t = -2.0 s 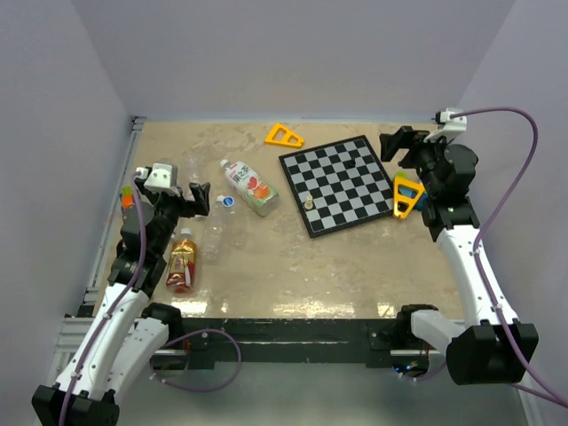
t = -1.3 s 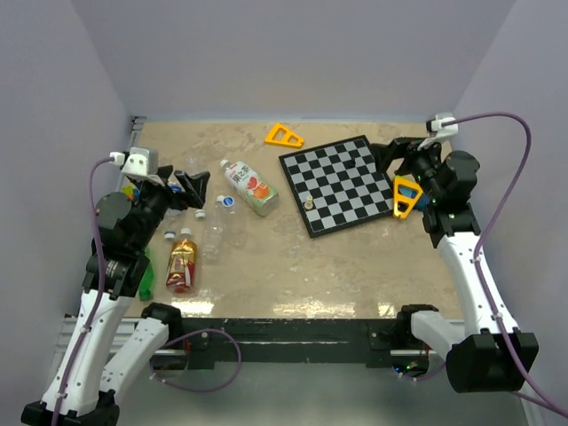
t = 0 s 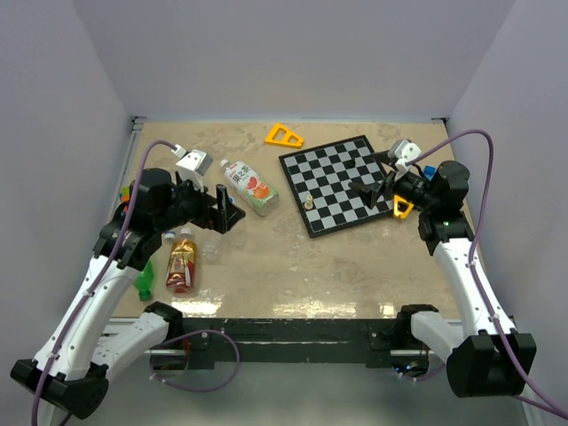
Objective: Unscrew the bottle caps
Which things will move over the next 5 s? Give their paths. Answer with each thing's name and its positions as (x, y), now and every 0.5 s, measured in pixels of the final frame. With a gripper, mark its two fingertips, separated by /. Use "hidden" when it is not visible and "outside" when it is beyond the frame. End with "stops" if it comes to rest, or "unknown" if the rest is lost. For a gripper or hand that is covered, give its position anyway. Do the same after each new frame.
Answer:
clear bottle with blue-and-white cap: (233, 225) (233, 225) (233, 225) (233, 225) (233, 225) (233, 225) (233, 225) (233, 225) (233, 225) (233, 225) (245, 225)
robot's right gripper: (350, 182)/(371, 154) (349, 184)/(369, 156) (348, 186)/(368, 157) (348, 187)/(367, 158) (347, 190)/(366, 161) (347, 191)/(365, 161) stops

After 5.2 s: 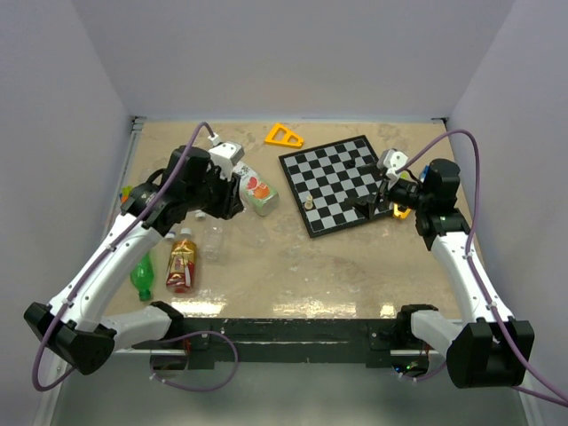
clear bottle with blue-and-white cap: (249, 225) (278, 220) (298, 218) (311, 214) (324, 209) (329, 206) (329, 205) (330, 208) (326, 214) (323, 218) (324, 224)
robot's left gripper: (234, 203)/(243, 207) (255, 197)/(263, 202) (272, 199)/(279, 204) (282, 195)/(290, 199) (296, 191)/(303, 195) (299, 187)/(306, 190) (299, 185)/(307, 189) (299, 189)/(307, 192) (270, 184)/(292, 201) (263, 203)/(279, 234) (269, 204)/(282, 238)
robot's right gripper: (345, 198)/(361, 168) (349, 202)/(361, 168) (350, 213)/(359, 178) (345, 221)/(352, 185) (330, 218)/(336, 182) (314, 219)/(319, 187) (315, 214)/(322, 186) (314, 209)/(316, 200) (314, 223)/(314, 207) (316, 230)/(315, 215) (317, 236)/(315, 220)

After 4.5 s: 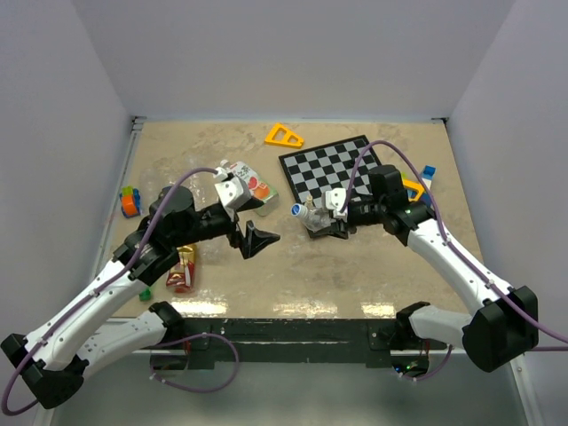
clear bottle with blue-and-white cap: (323, 218) (324, 224) (323, 228) stops
robot's left gripper: (264, 203)/(280, 235) (269, 203)/(282, 238) (275, 206)/(286, 238) (293, 218)/(298, 244) (292, 210)/(299, 234) (300, 221)/(301, 226) (291, 218)/(297, 222) (290, 218)/(296, 220) (277, 211)/(300, 218) (253, 196)/(278, 219) (259, 199)/(278, 233)
robot's right gripper: (316, 231)/(315, 215) (317, 236)/(315, 220) (318, 240)/(315, 224) stops

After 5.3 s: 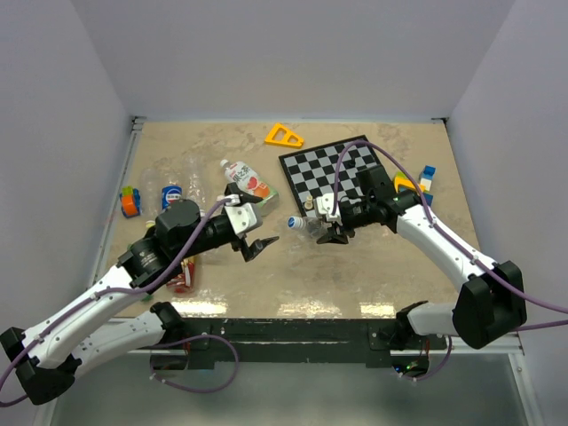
robot's left gripper: (263, 200)/(278, 236) (264, 197)/(279, 234) (277, 205)/(285, 241) (279, 204)/(286, 241) (279, 204)/(286, 241) (281, 205)/(287, 241) (293, 206)/(296, 236) (298, 215)/(299, 233) (298, 217)/(298, 233) (298, 220)/(298, 232) (293, 221)/(298, 229)

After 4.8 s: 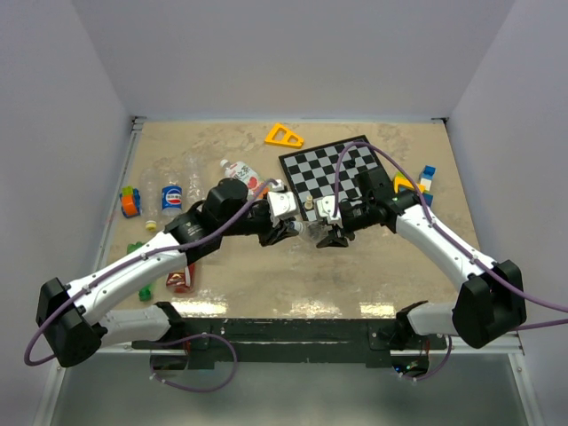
robot's left gripper: (295, 221)/(298, 232) (290, 221)/(297, 226) (290, 221)/(297, 226) (290, 221)/(297, 226) (268, 202)/(291, 226) (267, 209)/(279, 247) (276, 207)/(283, 245) (279, 206)/(286, 244) (284, 204)/(290, 243) (289, 203)/(295, 241) (294, 213)/(297, 239)

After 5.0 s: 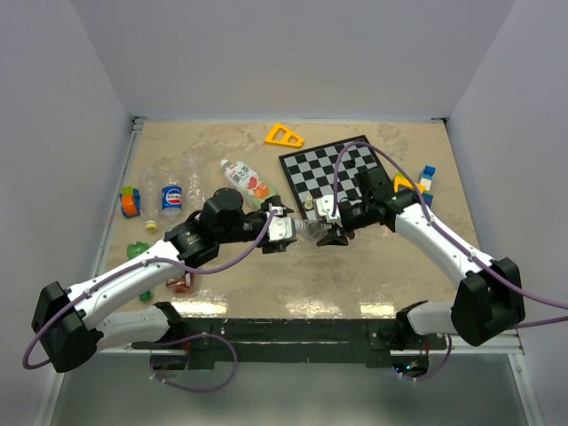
robot's left gripper: (294, 212)/(297, 239) (295, 221)/(296, 232) (287, 222)/(294, 227) (284, 222)/(292, 225) (274, 218)/(290, 224) (248, 204)/(275, 222) (249, 202)/(269, 233) (262, 205)/(274, 242) (272, 206)/(280, 243) (282, 207)/(287, 240) (293, 216)/(294, 233)

